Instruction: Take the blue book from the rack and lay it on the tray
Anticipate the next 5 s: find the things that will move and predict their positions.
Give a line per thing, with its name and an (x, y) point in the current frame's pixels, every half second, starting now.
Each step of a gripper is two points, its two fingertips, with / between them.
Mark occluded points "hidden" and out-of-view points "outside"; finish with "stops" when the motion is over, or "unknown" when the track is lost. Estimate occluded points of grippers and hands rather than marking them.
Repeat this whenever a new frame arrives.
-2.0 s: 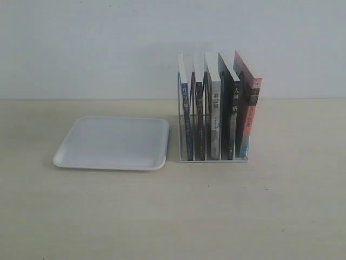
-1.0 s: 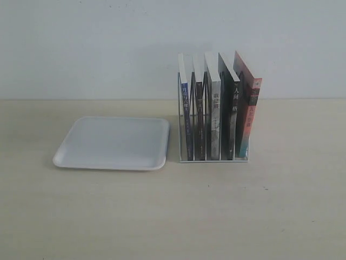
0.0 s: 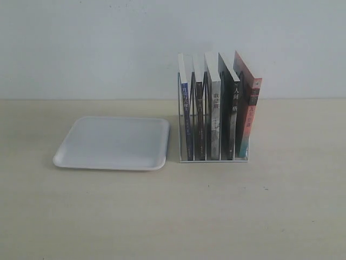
black book: (229, 106) (229, 106) (229, 106) (229, 106) (229, 106) (229, 106) (229, 105) (231, 94) (236, 69) (236, 70) (234, 75)
robot's right gripper: outside outside outside (273, 62)/(273, 62) (229, 47)/(230, 47) (224, 66)/(247, 60) (222, 86)/(242, 80) (234, 58)/(240, 57) (240, 37)/(246, 36) (240, 38)/(245, 36) (238, 43)/(243, 41)

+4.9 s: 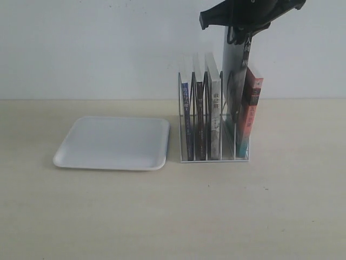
black book: (235, 71) (231, 89) (229, 100) (231, 106) (232, 108) (233, 108) (234, 108) (234, 108) (235, 108) stops
grey-white book: (214, 107) (214, 107) (214, 107) (214, 107) (214, 107) (214, 107) (214, 107) (215, 106) (219, 99) (224, 83) (224, 78)
robot's right gripper: (238, 39)/(244, 38) (232, 61)/(237, 59) (228, 73)/(233, 72) (228, 70)/(242, 67) (210, 53)/(233, 52) (205, 73)/(230, 71) (206, 87)/(231, 84) (213, 83)/(222, 82) (214, 80)/(224, 79) (224, 46)/(235, 45) (224, 46)/(235, 45)

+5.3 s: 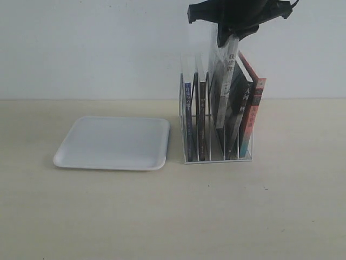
blue book: (188, 109) (188, 109) (188, 109) (188, 109) (188, 109) (188, 109) (188, 109) (189, 109) (192, 94) (198, 58) (207, 18)
grey-white book: (223, 75) (220, 87) (218, 97) (220, 104) stops
robot's right gripper: (222, 42)/(232, 41) (216, 57)/(226, 56) (208, 68)/(229, 66) (196, 39)/(221, 39) (166, 66)/(191, 64) (171, 72)/(195, 69) (178, 86)/(200, 83) (188, 90)/(193, 89) (191, 77)/(197, 76) (202, 15)/(209, 15) outside

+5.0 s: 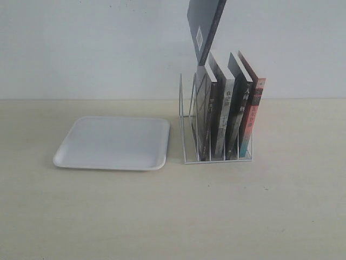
blue book: (207, 17) (206, 20) (151, 33) (90, 51) (113, 80) (111, 87) (108, 92) (106, 100) (106, 112) (107, 125) (111, 145)
robot's right gripper: outside outside outside (75, 8)/(84, 9) (102, 57)/(109, 54) (103, 105)/(108, 99) (98, 90)/(102, 85) (100, 90)/(103, 85) (111, 108)/(114, 101) (98, 133)/(109, 117) (72, 131)/(86, 116)

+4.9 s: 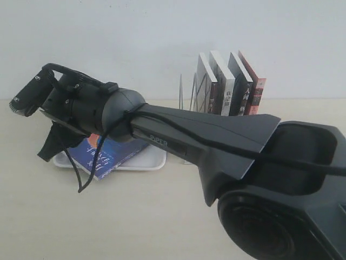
robot's right gripper: (74, 133)/(88, 119) (83, 101)/(83, 101) (94, 85)/(95, 85) (93, 74)/(93, 74) (100, 69)/(100, 69) (108, 45)/(108, 45) (143, 7)/(143, 6) outside outside outside outside

